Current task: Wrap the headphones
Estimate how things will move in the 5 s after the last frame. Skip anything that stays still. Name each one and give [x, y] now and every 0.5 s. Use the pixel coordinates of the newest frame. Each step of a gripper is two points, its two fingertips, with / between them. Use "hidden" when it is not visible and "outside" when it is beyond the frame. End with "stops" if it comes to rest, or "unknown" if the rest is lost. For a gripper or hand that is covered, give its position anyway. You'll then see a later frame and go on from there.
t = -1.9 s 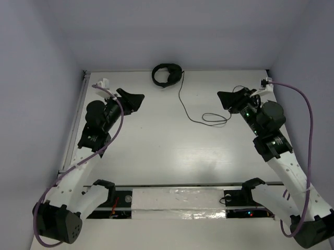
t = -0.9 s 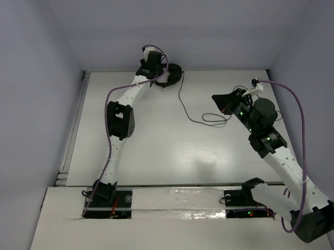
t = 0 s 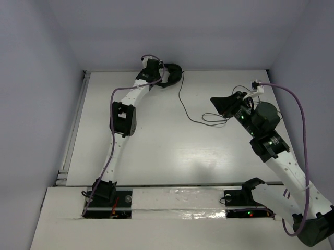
black wired headphones: [168, 75] [170, 84] [173, 92] [174, 96] [176, 94] [169, 69] [166, 62] [164, 67] [156, 59] [139, 43] [133, 43]
robot's left gripper: [154, 83]/[158, 81] [154, 89]/[156, 89] [155, 102]/[161, 100] [158, 95]/[163, 94] [160, 96]/[162, 96] [154, 75]/[157, 75] [145, 59]/[148, 59] [149, 66]/[151, 66] [142, 57]/[144, 57] [133, 44]/[134, 43] [128, 46]/[128, 45]
robot's right gripper: [211, 98]/[213, 98] [211, 98]/[212, 98] [210, 99]/[212, 99] [210, 99]/[211, 99] [211, 98]/[212, 98] [201, 101]/[201, 101] [188, 106]/[198, 97] [180, 110]/[182, 108] [178, 108]/[181, 105] [176, 111]/[180, 109] [173, 113]/[173, 113]

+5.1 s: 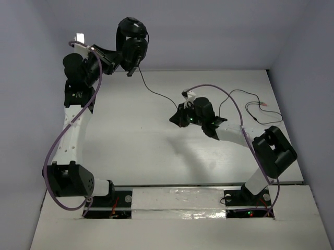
black wired headphones: [133, 45] [133, 58] [162, 88] [177, 103] [179, 116] [182, 122] [177, 117] [171, 104] [166, 102] [168, 95] [169, 94]
robot's left gripper: [125, 53]/[126, 52] [118, 68]/[120, 67] [143, 91]/[145, 90] [159, 101]/[161, 101] [160, 116]/[162, 117] [165, 116]/[167, 116] [162, 112]/[164, 112] [156, 98]/[158, 98] [152, 97]/[154, 97] [154, 90]/[155, 90] [157, 88]/[158, 88]
robot's right gripper: [170, 119]/[170, 119] [170, 126]/[170, 126] [176, 115]/[176, 115] [173, 106]/[173, 106] [187, 91]/[187, 91] [195, 86]/[195, 86] [199, 91]/[199, 91] [190, 102]/[190, 102] [184, 105]/[184, 105] [177, 111]/[177, 111] [169, 110]/[176, 107]

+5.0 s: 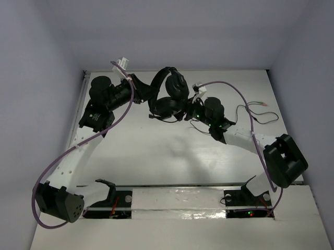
black wired headphones: [169, 94] [162, 65] [154, 55] [143, 48] [134, 52] [136, 65] [151, 83] [166, 96] [177, 109] [187, 120] [186, 130]
robot's left gripper: [157, 88]/[158, 88] [149, 61]/[150, 61] [140, 51]/[142, 51] [126, 47]/[128, 46] [119, 54]/[121, 53] [115, 72]/[117, 71] [131, 88]/[133, 87] [145, 99]/[148, 99] [159, 107]/[161, 107] [172, 117]/[174, 117] [173, 126]/[175, 126]
robot's right gripper: [169, 110]/[176, 107] [166, 118]/[172, 114] [164, 122]/[171, 118] [168, 122]/[173, 119] [169, 128]/[169, 128] [164, 140]/[164, 140] [169, 136]/[169, 136] [168, 126]/[168, 126] [163, 125]/[163, 125] [166, 115]/[166, 115] [178, 101]/[178, 101]

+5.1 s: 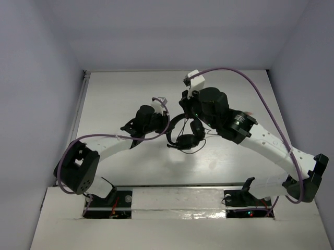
black wired headphones: [186, 132] [187, 132] [187, 136] [182, 123] [174, 101] [167, 80] [164, 67] [160, 60] [156, 54] [155, 56] [148, 54]
robot's left gripper: [172, 126]/[174, 126] [174, 123]/[176, 124] [181, 127]/[182, 128] [171, 115]/[173, 116] [166, 102]/[167, 102] [155, 68]/[157, 68] [152, 62]/[154, 62] [149, 56]/[150, 56] [142, 49]/[144, 49] [139, 51]/[141, 51] [130, 52]/[132, 52]
robot's right gripper: [179, 101]/[179, 101] [192, 98]/[192, 98] [190, 93]/[190, 93] [196, 95]/[196, 95] [194, 104]/[194, 104] [182, 114]/[184, 112] [174, 117]/[178, 115] [171, 120]/[175, 117] [176, 122]/[180, 120] [178, 116]/[183, 115] [179, 119]/[179, 119]

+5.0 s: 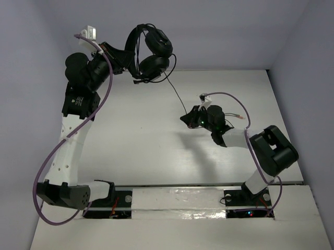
black wired headphones: [149, 54] [139, 56] [137, 66] [157, 90] [170, 110] [180, 122] [181, 124] [174, 108] [176, 92] [170, 70] [164, 59]
robot's left gripper: [131, 52]/[133, 51] [118, 61]/[120, 59] [117, 71]/[119, 70] [140, 86]/[142, 86] [153, 108]/[155, 108] [158, 116]/[161, 117] [160, 118]/[163, 118] [156, 101]/[158, 102] [158, 82]/[160, 82] [151, 63]/[153, 63] [141, 53]/[144, 53]
robot's right gripper: [180, 118]/[180, 118] [170, 133]/[170, 133] [174, 139]/[174, 139] [181, 119]/[181, 119] [185, 104]/[185, 104] [190, 91]/[190, 91] [192, 93]/[192, 93] [189, 98]/[189, 98] [175, 112]/[176, 111] [173, 122]/[175, 121] [173, 123]/[173, 123]

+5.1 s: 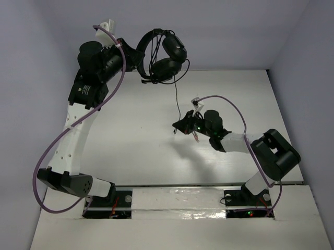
black wired headphones: [162, 57] [154, 58] [155, 70] [167, 99] [175, 124] [180, 128] [181, 106] [184, 104] [179, 128] [182, 142] [182, 144]
robot's left gripper: [142, 53]/[144, 53] [131, 53]/[134, 52] [130, 76]/[132, 75] [148, 97]/[151, 97] [156, 117]/[159, 117] [158, 123]/[161, 123] [164, 103]/[166, 102] [167, 105]/[169, 105] [161, 124]/[163, 124] [163, 132]/[165, 133] [168, 132]/[170, 133]
robot's right gripper: [172, 124]/[172, 124] [169, 126]/[169, 126] [164, 138]/[164, 138] [173, 128]/[173, 128] [180, 121]/[180, 121] [185, 125]/[185, 125] [168, 150]/[168, 150] [164, 142]/[164, 142] [180, 127]/[180, 127] [194, 132]/[194, 132] [206, 119]/[206, 119]

